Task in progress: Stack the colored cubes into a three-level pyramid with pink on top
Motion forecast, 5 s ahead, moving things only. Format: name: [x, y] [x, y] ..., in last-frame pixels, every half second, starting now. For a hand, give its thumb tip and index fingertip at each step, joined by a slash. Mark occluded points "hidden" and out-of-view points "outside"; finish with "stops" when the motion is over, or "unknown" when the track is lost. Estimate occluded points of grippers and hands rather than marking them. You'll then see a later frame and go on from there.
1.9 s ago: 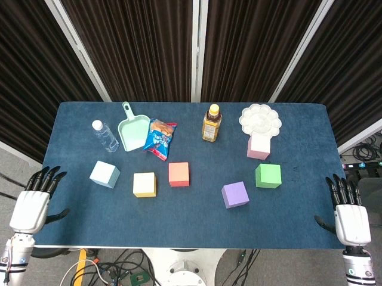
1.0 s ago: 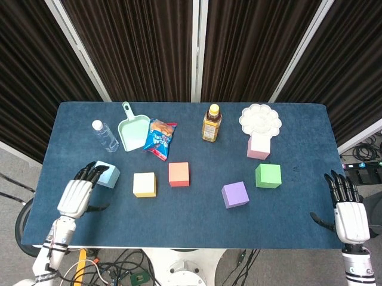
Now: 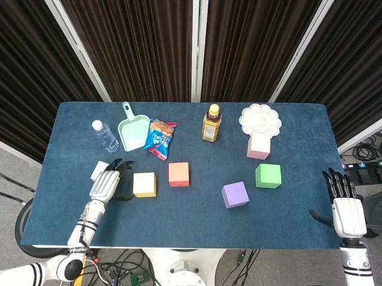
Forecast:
yellow cube: [144, 185] [144, 185] [147, 180] [152, 176] [159, 174] [162, 174] stops
left hand: [134, 197]/[134, 161] [141, 195]/[138, 161] [145, 190]/[143, 156] [152, 184]/[150, 150] [159, 183]/[157, 148] [161, 182]/[159, 149] [162, 183]/[160, 150] [162, 182]/[162, 151] [160, 184]/[161, 152] [128, 187]/[123, 153] [112, 189]/[103, 153]
right hand: [309, 210]/[322, 172] [309, 209]/[321, 170] [309, 208]/[323, 169] [310, 207]/[324, 169] [310, 207]/[324, 169] [311, 207]/[324, 169] [310, 208]/[325, 169] [311, 208]/[325, 170] [309, 207]/[320, 168] [284, 201]/[275, 162] [258, 206]/[238, 170]

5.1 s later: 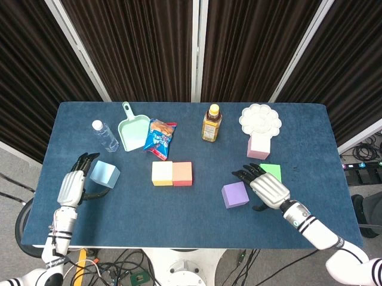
purple cube: [235, 195] [233, 188] [221, 176] [203, 172] [201, 173] stops
left hand: [110, 189]/[100, 154] [104, 190]/[93, 155] [98, 191]/[87, 156] [94, 192]/[83, 157] [95, 193]/[85, 157] [95, 193]/[85, 158] [95, 194]/[85, 159] [96, 194]/[86, 159] [96, 194]/[86, 159] [96, 194]/[86, 159] [102, 193]/[93, 158]
right hand: [252, 207]/[232, 173] [242, 200]/[224, 166] [226, 186]/[213, 151] [207, 181]/[194, 146] [205, 181]/[191, 147] [205, 182]/[191, 148] stops

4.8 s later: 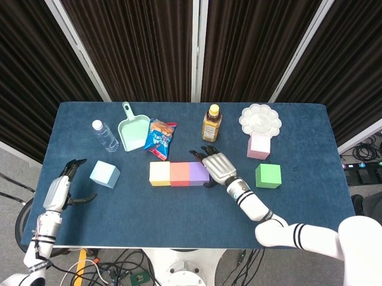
left hand: [97, 194]/[87, 159] [109, 192]/[103, 157] [137, 189]/[134, 155] [151, 186]/[150, 153] [156, 184]/[154, 151] [155, 183]/[153, 151] [156, 185]/[153, 153] [157, 185]/[154, 154] [158, 184]/[155, 153] stops
right hand: [204, 184]/[189, 151] [202, 184]/[187, 148] [229, 178]/[223, 134] [247, 179]/[246, 134] [254, 180]/[257, 135] [258, 180]/[261, 135] [260, 180]/[264, 136] [261, 181]/[264, 136] [262, 181]/[265, 137] stops

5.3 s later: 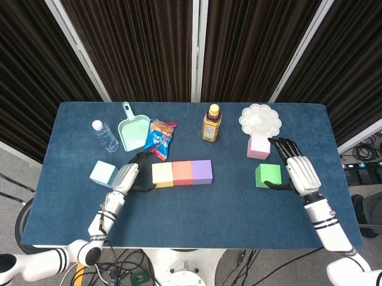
green cube: [268, 176] [268, 176] [268, 176] [268, 176] [268, 176] [268, 176] [268, 176] [268, 175] [263, 167] [236, 162] [208, 165]
left hand: [156, 185]/[154, 152] [140, 179]/[137, 147] [151, 178]/[149, 147] [153, 178]/[152, 147] [139, 177]/[135, 144] [118, 177]/[111, 144] [108, 182]/[96, 150] [106, 183]/[93, 151] [104, 183]/[91, 151] [102, 183]/[88, 151] [100, 182]/[87, 151]
right hand: [264, 182]/[268, 138] [264, 182]/[268, 139] [267, 182]/[271, 139] [267, 182]/[271, 139] [274, 182]/[277, 139] [282, 184]/[283, 142] [282, 191]/[281, 151] [276, 188]/[274, 151] [270, 178]/[267, 138] [244, 172]/[237, 131] [216, 173]/[203, 134]

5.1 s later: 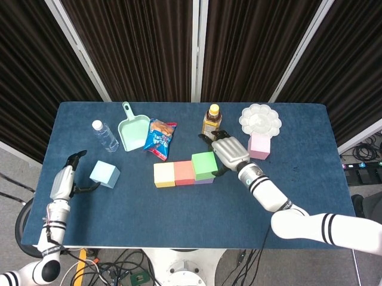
green cube: [205, 166] [200, 165] [197, 166] stops
left hand: [100, 182]/[87, 151] [99, 183]/[86, 151] [98, 184]/[85, 152] [97, 184]/[84, 153] [97, 184]/[84, 153] [98, 184]/[85, 153] [98, 185]/[85, 154] [98, 186]/[86, 154] [104, 187]/[93, 153] [108, 187]/[100, 152] [105, 186]/[106, 150]
right hand: [212, 173]/[199, 135] [207, 173]/[195, 135] [203, 174]/[192, 136] [201, 173]/[191, 135] [200, 173]/[190, 135] [200, 173]/[190, 135] [200, 174]/[190, 136] [199, 176]/[188, 137] [210, 170]/[201, 128] [223, 165]/[217, 119] [231, 166]/[229, 119]

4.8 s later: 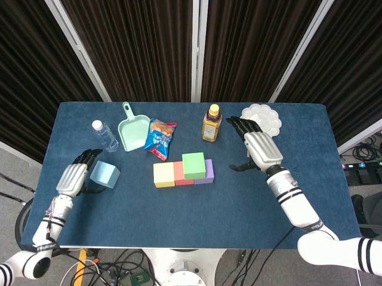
light blue cube: [105, 175] [106, 174] [108, 170] [117, 166] [131, 164] [148, 165] [155, 168] [159, 167] [163, 166] [167, 167] [168, 167]
left hand: [106, 187]/[103, 150] [104, 183]/[113, 151] [108, 179]/[114, 154] [118, 175]/[120, 148] [135, 173]/[135, 144] [152, 173]/[150, 144] [159, 176]/[156, 147] [164, 174]/[160, 146] [168, 174]/[165, 146] [173, 175]/[168, 147] [175, 175]/[171, 147]
right hand: [229, 166]/[226, 119] [235, 165]/[233, 118] [240, 163]/[241, 116] [247, 164]/[250, 116] [255, 167]/[259, 119] [261, 170]/[266, 120] [263, 173]/[269, 123] [272, 173]/[281, 124] [275, 174]/[285, 125] [278, 174]/[288, 126] [281, 174]/[292, 126]

